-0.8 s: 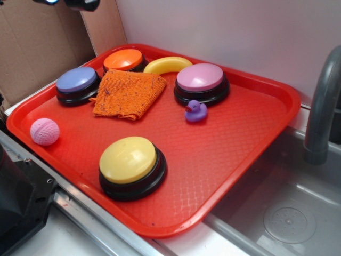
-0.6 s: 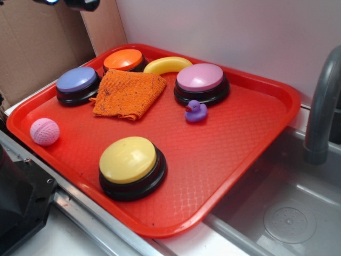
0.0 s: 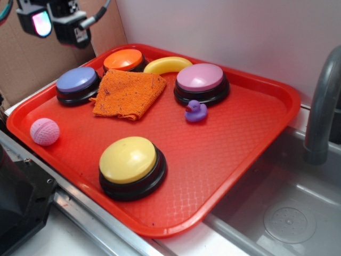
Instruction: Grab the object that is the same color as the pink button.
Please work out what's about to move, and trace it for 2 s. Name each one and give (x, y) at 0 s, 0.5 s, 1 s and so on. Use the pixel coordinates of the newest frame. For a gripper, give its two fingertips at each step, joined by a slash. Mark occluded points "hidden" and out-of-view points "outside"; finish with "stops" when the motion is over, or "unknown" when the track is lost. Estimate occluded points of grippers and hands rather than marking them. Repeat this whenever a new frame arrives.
pink dimpled ball: (45, 132) (45, 132) (45, 132) (45, 128) (56, 100)
robot's right gripper: (45, 30)/(76, 38) (47, 81)/(73, 98) (40, 110)/(60, 128) (45, 120)/(63, 138) (54, 95)/(71, 103)

